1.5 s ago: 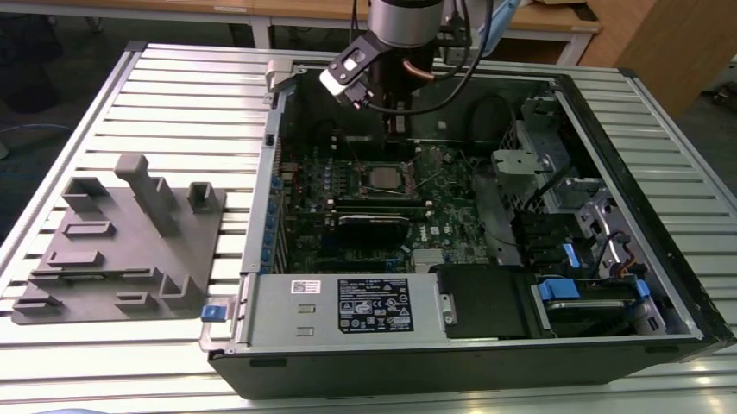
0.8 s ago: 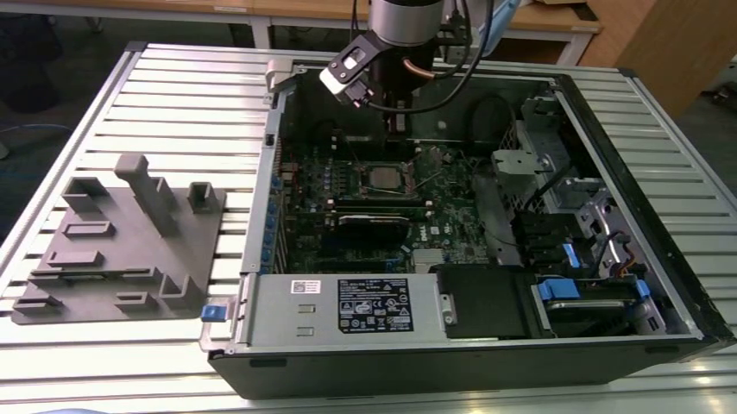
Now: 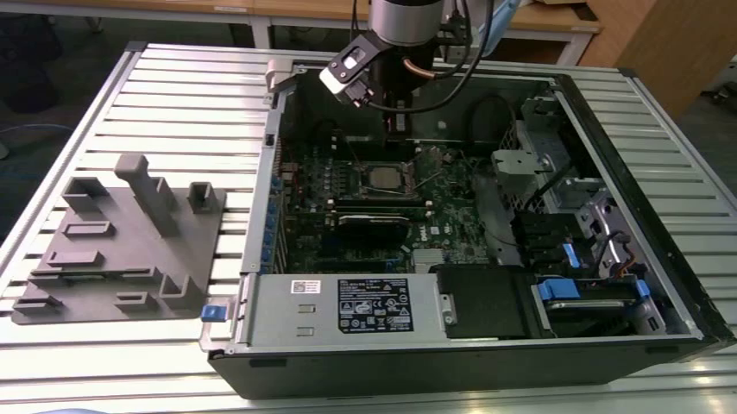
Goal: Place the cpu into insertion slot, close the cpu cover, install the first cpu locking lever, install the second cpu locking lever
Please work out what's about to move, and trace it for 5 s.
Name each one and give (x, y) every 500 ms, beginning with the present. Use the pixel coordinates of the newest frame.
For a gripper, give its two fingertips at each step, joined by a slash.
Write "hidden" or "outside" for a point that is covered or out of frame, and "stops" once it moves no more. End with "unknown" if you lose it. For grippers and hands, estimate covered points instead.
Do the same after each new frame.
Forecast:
gripper: (393, 158)/(393, 158) (393, 156)/(393, 156) (393, 155)/(393, 155) (394, 155)/(394, 155) (397, 155)/(397, 155) (397, 155)/(397, 155) (398, 155)/(398, 155) (402, 155)/(402, 155) (407, 155)/(407, 155) (412, 155)/(412, 155) (415, 155)/(415, 155)

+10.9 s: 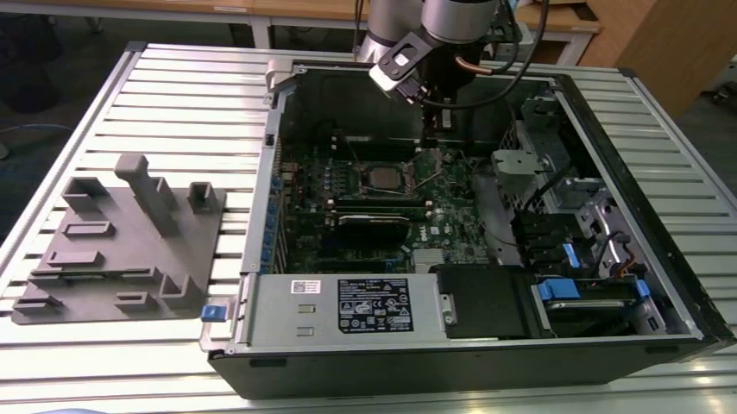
gripper: (429, 155)/(429, 155) (429, 155)/(429, 155) (430, 155)/(430, 155) (433, 155)/(433, 155) (437, 155)/(436, 155) (441, 155)/(441, 155) (441, 155)/(441, 155) (448, 155)/(448, 155) stops

